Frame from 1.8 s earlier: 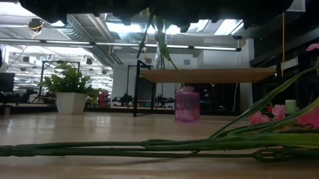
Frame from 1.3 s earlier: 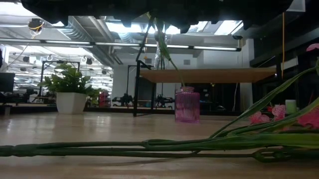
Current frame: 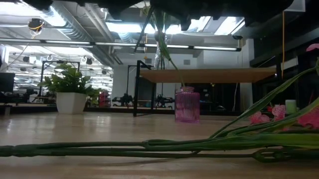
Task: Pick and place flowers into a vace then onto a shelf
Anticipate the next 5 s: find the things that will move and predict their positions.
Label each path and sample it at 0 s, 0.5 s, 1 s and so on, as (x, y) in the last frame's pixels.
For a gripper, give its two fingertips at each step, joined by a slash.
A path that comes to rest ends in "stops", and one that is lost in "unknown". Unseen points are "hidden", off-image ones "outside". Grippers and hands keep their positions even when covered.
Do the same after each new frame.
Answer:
red flower bunch: (151, 8) (173, 5) (186, 15) (192, 26) (191, 35) (188, 44) (186, 51) (189, 52) (194, 53) (201, 53) (205, 54)
robot's left gripper: outside outside (125, 6)/(125, 6) (125, 7)/(125, 7) (125, 7)/(125, 7) (124, 10)/(124, 10) (124, 10)/(124, 10) (124, 10)/(124, 10) (124, 10)/(124, 10) (124, 10)/(124, 10) (122, 15)/(122, 15)
robot's right gripper: (151, 3)/(151, 4) (169, 7)/(169, 8) (183, 21)/(183, 21) (188, 39)/(189, 40) (187, 50)/(187, 50) (184, 61)/(184, 61) (183, 70)/(184, 71) (184, 74)/(185, 75) (191, 78)/(192, 78) (215, 79)/(215, 79) (231, 56)/(230, 58)

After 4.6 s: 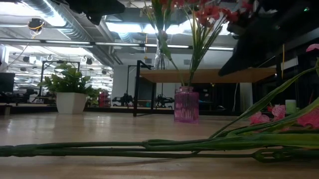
red flower bunch: (202, 53) (206, 54) stops
pink flower bunch: (204, 139) (204, 139) (204, 139) (204, 139) (204, 139) (204, 139) (204, 139) (204, 138) (200, 133) (185, 104) (140, 52)
robot's left gripper: (124, 10)/(124, 10) (118, 22)/(118, 22) (113, 42)/(113, 42) (88, 58)/(88, 58) (99, 56)/(99, 56) (92, 83)/(79, 79) (97, 101)/(73, 102) (79, 161)/(48, 178) (56, 167)/(55, 167) (10, 113)/(9, 113) (8, 75)/(7, 75)
robot's right gripper: (220, 77)/(219, 77) (233, 48)/(232, 51) (245, 24)/(245, 24) (242, 32)/(242, 33) (241, 29)/(240, 30) (240, 27)/(240, 27) (240, 26)/(240, 27) (240, 26)/(240, 26) (240, 26)/(240, 26) (240, 24)/(239, 24) (241, 22)/(240, 23)

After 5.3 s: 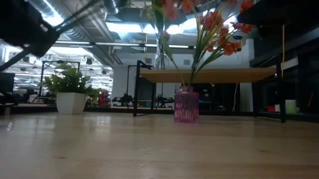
red flower bunch: (206, 56) (206, 56) (206, 56) (207, 56) (207, 56) (207, 56) (206, 55) (204, 55) (203, 55) (199, 55) (196, 55)
pink flower bunch: (90, 10) (116, 10) (145, 10) (167, 11) (177, 16) (190, 26) (192, 33) (192, 38) (196, 43) (198, 48) (198, 49)
pale pink single-stem flower: (177, 68) (177, 68) (177, 68) (177, 68) (177, 68) (177, 68) (176, 68) (175, 68) (174, 68) (172, 67) (169, 67)
robot's left gripper: (47, 45)/(47, 45) (104, 15)/(104, 15) (153, 10)/(153, 9) (169, 14)/(169, 14) (173, 19)/(173, 19) (190, 39)/(190, 39) (192, 43)/(192, 43) (187, 53)/(187, 53) (188, 66)/(188, 66) (188, 77)/(188, 77) (187, 78)/(188, 78)
robot's right gripper: (241, 22)/(240, 23) (241, 22)/(240, 23) (236, 25)/(236, 26) (230, 28)/(229, 29) (225, 31)/(225, 31) (221, 34)/(221, 35) (222, 36)/(222, 37) stops

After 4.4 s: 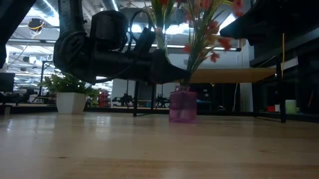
pink ribbed glass vase: (183, 105) (182, 105) (181, 105) (180, 105) (180, 105) (180, 105) (179, 105) (176, 105) (173, 105) (170, 105) (168, 105)
red flower bunch: (199, 55) (197, 55) (194, 56) (191, 58) (189, 58) (189, 58) (188, 58) (184, 58) (179, 58) (174, 59) (171, 59)
pink flower bunch: (198, 48) (198, 49) (199, 50) (203, 50) (204, 51) (204, 51) (203, 51) (200, 51) (198, 51) (196, 52) (195, 52)
pale pink single-stem flower: (172, 67) (170, 67) (168, 67) (168, 67) (168, 67) (167, 67) (166, 67) (163, 67) (160, 67) (158, 68) (156, 68)
robot's left gripper: (188, 75)/(188, 75) (187, 79)/(188, 79) (183, 78)/(187, 78) (181, 70)/(186, 70) (191, 59)/(196, 60) (193, 59)/(200, 62) (196, 54)/(199, 55) (192, 54)/(193, 54) (189, 56)/(189, 56) (187, 58)/(188, 58) (186, 60)/(186, 60)

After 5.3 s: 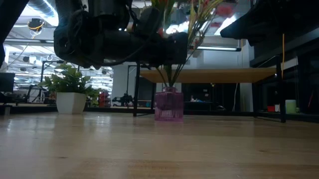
robot's left gripper: (185, 56)/(185, 56) (184, 48)/(185, 48) (185, 55)/(185, 55) (177, 54)/(184, 55) (176, 47)/(186, 50) (157, 30)/(161, 30) (119, 36)/(119, 36) (90, 63)/(90, 63) (100, 74)/(100, 74) (103, 76)/(103, 76) (103, 76)/(103, 76)
robot's right gripper: (223, 38)/(222, 38) (223, 38)/(222, 38) (222, 38)/(222, 38) (222, 38)/(222, 38) (222, 38)/(222, 38) (223, 33)/(223, 34) (232, 26)/(232, 26) (210, 70)/(210, 70) (192, 85)/(195, 88) (184, 87)/(191, 89) (172, 102)/(182, 103)

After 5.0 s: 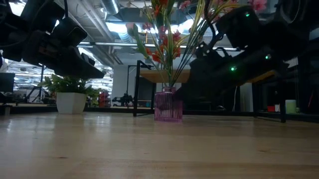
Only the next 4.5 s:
pink ribbed glass vase: (168, 104) (165, 104) (163, 102) (162, 99) (176, 79) (194, 56) (213, 33) (223, 31) (231, 35) (237, 38)
red flower bunch: (166, 58) (163, 58) (160, 56) (155, 52) (169, 38) (187, 21) (206, 5) (211, 4) (213, 6) (215, 8)
pink flower bunch: (198, 51) (191, 51) (186, 49) (184, 45) (195, 33) (210, 19) (225, 4) (233, 3) (239, 4) (244, 5)
pale pink single-stem flower: (154, 67) (150, 67) (147, 63) (144, 58) (160, 43) (180, 25) (200, 7) (209, 6) (216, 9) (221, 11)
robot's left gripper: (103, 76)/(103, 76) (103, 77)/(102, 77) (102, 78)/(102, 78) (105, 79)/(105, 79) (106, 78)/(106, 78) (108, 76)/(107, 76) (108, 75)/(108, 75) stops
robot's right gripper: (172, 102)/(182, 103) (156, 102)/(166, 102) (159, 107)/(166, 107) (157, 102)/(163, 102) (169, 89)/(173, 90) (194, 60)/(194, 64) (213, 33)/(211, 41) (231, 24)/(229, 30) (240, 28)/(238, 33) (238, 38)/(238, 40)

